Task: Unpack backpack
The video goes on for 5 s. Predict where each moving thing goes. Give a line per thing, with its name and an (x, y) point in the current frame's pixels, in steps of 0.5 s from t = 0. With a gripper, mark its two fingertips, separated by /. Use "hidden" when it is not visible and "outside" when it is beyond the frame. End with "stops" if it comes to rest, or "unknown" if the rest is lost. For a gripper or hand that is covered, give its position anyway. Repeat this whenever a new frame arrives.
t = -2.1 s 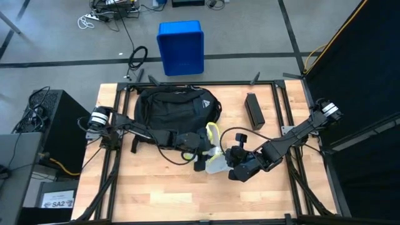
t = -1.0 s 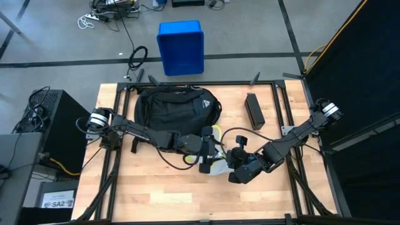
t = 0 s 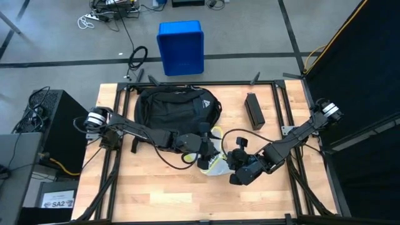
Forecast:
mesh zipper pouch with yellow trim: (209, 154) (210, 155) (210, 155) (209, 156) (204, 159) (203, 164) stops
robot's left gripper: (221, 139)/(221, 151) (224, 147)/(223, 158) (225, 147)/(224, 158) (223, 149)/(223, 152) (223, 153)/(223, 153) (221, 159)/(221, 159) (221, 161)/(221, 162) (218, 152)/(217, 158) (215, 139)/(215, 145) (217, 148)/(216, 154) (220, 156)/(218, 161)

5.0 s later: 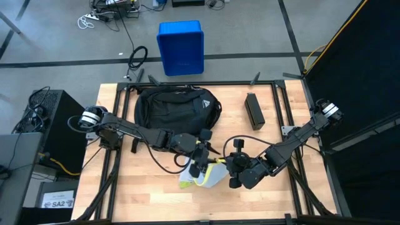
robot's left gripper: (220, 156)/(218, 161) (220, 162)/(217, 167) (220, 155)/(218, 161) (216, 155)/(216, 155) (209, 153)/(209, 153) (207, 156)/(206, 160) (213, 160)/(212, 165) (216, 160)/(215, 165) (220, 159)/(219, 162) (207, 154)/(207, 154) (178, 141)/(178, 141)
robot's right gripper: (219, 158)/(219, 158) (219, 158)/(219, 158) (219, 158)/(219, 158) (220, 159)/(220, 159) (221, 158)/(221, 158) (221, 158)/(221, 158) (220, 159)/(220, 159) (218, 159)/(218, 159) (218, 160)/(218, 160) (224, 167)/(224, 167) (229, 172)/(229, 172)

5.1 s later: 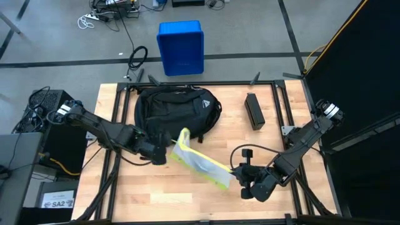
mesh zipper pouch with yellow trim: (199, 162) (190, 162) (184, 162) (199, 176) (199, 175) (198, 174) (198, 174) (198, 174) stops
robot's left gripper: (170, 138)/(170, 138) (150, 129)/(150, 129) (176, 141)/(176, 141) (187, 156)/(187, 156) (198, 164)/(198, 164) (202, 174)/(201, 177) (195, 134)/(198, 142) (196, 112)/(199, 118) (208, 117)/(212, 126) (207, 120)/(210, 125) (199, 121)/(199, 121)
robot's right gripper: (230, 172)/(230, 172) (232, 167)/(232, 167) (219, 148)/(219, 148) (213, 154)/(213, 154) (209, 158)/(209, 158) (212, 159)/(212, 159) (210, 165)/(210, 165) (208, 164)/(208, 164) (208, 164)/(208, 164) (210, 165)/(210, 165) (212, 167)/(212, 167)

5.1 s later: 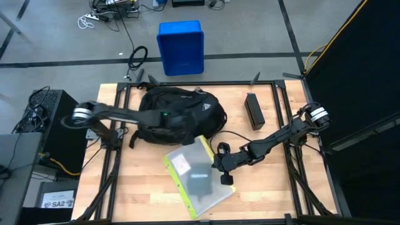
mesh zipper pouch with yellow trim: (199, 177) (198, 179) (198, 179) (198, 179) (195, 177) (188, 175) (183, 176) (193, 177) (206, 156) (200, 155) (196, 155)
black backpack: (180, 116) (171, 131) (167, 140) (167, 141) (167, 142) (167, 143) (167, 143) (168, 144) (178, 154) (181, 154) (176, 152)
robot's left gripper: (194, 121)/(194, 121) (165, 135)/(165, 135) (162, 151)/(162, 151) (162, 154)/(162, 154) (163, 156)/(163, 156) (163, 157)/(163, 157) (164, 157)/(164, 157) (164, 157)/(164, 157) (172, 160)/(172, 160) (178, 148)/(178, 148) (181, 147)/(181, 147)
robot's right gripper: (212, 167)/(212, 167) (210, 158)/(210, 158) (216, 180)/(216, 179) (222, 212)/(216, 201) (211, 187)/(206, 177) (196, 186)/(191, 179) (189, 180)/(189, 179) (198, 173)/(198, 173) (202, 146)/(202, 145) (195, 149)/(195, 149) (189, 150)/(189, 150)

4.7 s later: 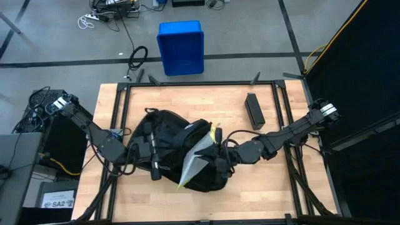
mesh zipper pouch with yellow trim: (199, 156) (194, 153) (195, 141) (196, 144) (217, 174) (217, 175) (212, 176) (208, 177) stops
black backpack: (178, 152) (174, 154) (168, 159) (167, 159) (166, 160) stops
robot's left gripper: (178, 145)/(178, 145) (183, 153)/(183, 153) (184, 159)/(184, 159) (183, 160)/(183, 160) (182, 162)/(182, 162) (182, 163)/(182, 163) (182, 165)/(182, 165) stops
robot's right gripper: (195, 154)/(195, 154) (184, 145)/(184, 145) (180, 139)/(180, 138) (190, 153)/(189, 141) (202, 151)/(204, 137) (217, 158)/(216, 147) (223, 162)/(223, 159) (197, 155)/(197, 154) (202, 163)/(202, 163) (214, 174)/(214, 173) (225, 182)/(225, 176)

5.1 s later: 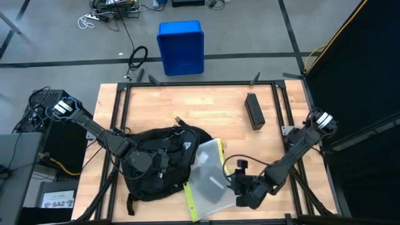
mesh zipper pouch with yellow trim: (210, 179) (210, 179) (207, 173) (208, 173) (208, 173) (210, 175) (212, 175) (212, 175) (212, 175) (208, 178) (199, 183)
robot's right gripper: (227, 185)/(227, 178) (228, 201)/(225, 189) (219, 184)/(220, 173) (214, 178)/(216, 168) (223, 199)/(221, 188) (222, 200)/(221, 188) (226, 185)/(228, 176) (226, 182)/(228, 172) (234, 173)/(236, 165) (221, 183)/(221, 174) (206, 184)/(204, 176)

